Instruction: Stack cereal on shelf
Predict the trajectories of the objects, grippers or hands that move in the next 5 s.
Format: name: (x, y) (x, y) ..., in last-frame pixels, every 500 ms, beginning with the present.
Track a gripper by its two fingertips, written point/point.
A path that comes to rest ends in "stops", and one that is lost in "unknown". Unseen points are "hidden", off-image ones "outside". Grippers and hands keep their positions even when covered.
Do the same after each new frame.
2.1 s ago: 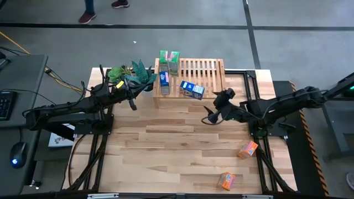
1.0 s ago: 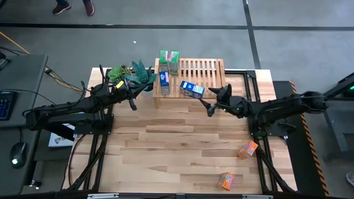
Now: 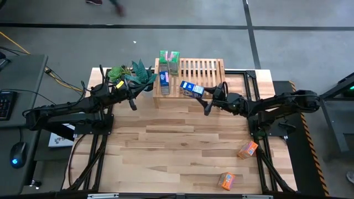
blue cereal box: (192, 90) (191, 89) (191, 80) (186, 79) (182, 81) (179, 80) (177, 80) stops
robot's right gripper: (196, 98)/(201, 89) (197, 96)/(199, 91) (197, 87)/(201, 82) (197, 84)/(201, 79) (189, 88)/(192, 83) (187, 87)/(190, 82) (182, 83)/(187, 74) (184, 78)/(188, 69) (195, 91)/(198, 82) (192, 85)/(194, 84) (186, 80)/(186, 80)

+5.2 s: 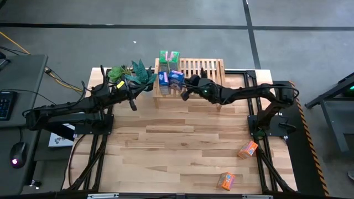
blue cereal box: (176, 80) (175, 81) (174, 83) (174, 83) (174, 83) (174, 84) (173, 88) (169, 98) (171, 94) (172, 91) (173, 92)
blue cereal box: (164, 83) (163, 83) (163, 83) (164, 83) (165, 82) (165, 82) (164, 86) (161, 94) (162, 90) (163, 87) (165, 88)
green cereal box: (164, 62) (164, 62) (164, 62) (164, 62) (164, 62) (164, 63) (164, 66) (164, 73) (165, 70) (167, 67) (169, 67)
green cereal box: (174, 63) (174, 63) (174, 63) (174, 63) (174, 63) (174, 63) (174, 67) (173, 75) (175, 72) (177, 69) (179, 70)
slatted wooden shelf: (190, 80) (190, 80) (190, 80) (190, 80) (190, 80) (190, 80) (190, 84) (188, 94) (189, 91) (191, 89) (192, 89)
robot's left gripper: (146, 86)/(146, 86) (146, 87)/(146, 87) (146, 87)/(146, 87) (158, 91)/(158, 91) (162, 91)/(162, 91) (158, 92)/(158, 92) (157, 95)/(157, 95) stops
robot's right gripper: (182, 79)/(182, 79) (181, 85)/(181, 85) (179, 89)/(179, 89) (179, 90)/(179, 90) (178, 90)/(178, 90) (180, 87)/(180, 87) (181, 98)/(181, 98) (177, 104)/(177, 104) (181, 99)/(181, 99) (181, 98)/(181, 98) (185, 103)/(185, 103)

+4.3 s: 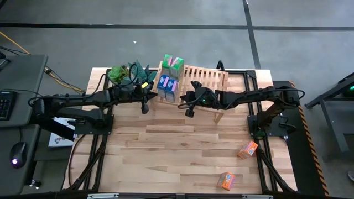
robot's right gripper: (181, 98)/(181, 98) (185, 100)/(185, 100) (177, 109)/(177, 109) (174, 103)/(174, 103) (175, 99)/(175, 99) (187, 92)/(187, 92) (189, 72)/(189, 72) (187, 69)/(187, 69) (186, 68)/(186, 68) (186, 66)/(186, 66) (192, 67)/(192, 67)

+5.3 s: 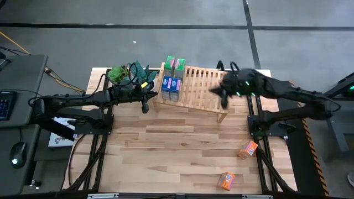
robot's right gripper: (208, 90)/(208, 90) (223, 128)/(223, 128) (241, 155)/(241, 155) (248, 158)/(252, 156) (248, 150)/(263, 148) (244, 147)/(259, 145) (245, 148)/(260, 147) (240, 150)/(255, 148) (237, 148)/(251, 145) (238, 149)/(251, 145) (243, 148)/(250, 146)

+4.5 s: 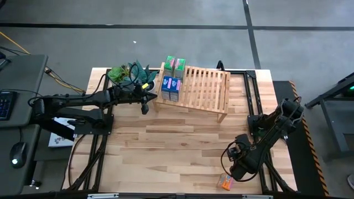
orange cereal box: hidden hidden hidden (205, 103) (207, 83) (214, 73) (223, 67) (235, 73) (234, 80) (230, 80) (226, 78)
robot's right gripper: (238, 149)/(251, 145) (243, 148)/(250, 146) (227, 149)/(232, 145) (210, 106)/(215, 101) (210, 82)/(216, 79) (214, 71)/(220, 69) (224, 64)/(229, 63) (241, 76)/(246, 75) (232, 79)/(238, 78) (228, 78)/(234, 77) (226, 76)/(232, 75)

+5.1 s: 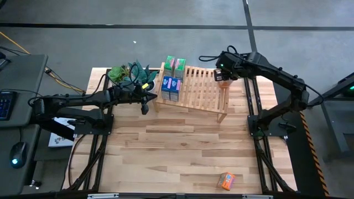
robot's right gripper: (225, 75)/(230, 74) (223, 76)/(229, 74) (222, 77)/(232, 75) (220, 77)/(230, 76) (221, 81)/(230, 81) (223, 87)/(233, 86) (224, 115)/(232, 110) (224, 155)/(231, 147) (217, 169)/(224, 161) (212, 172)/(218, 164) (205, 167)/(211, 158)

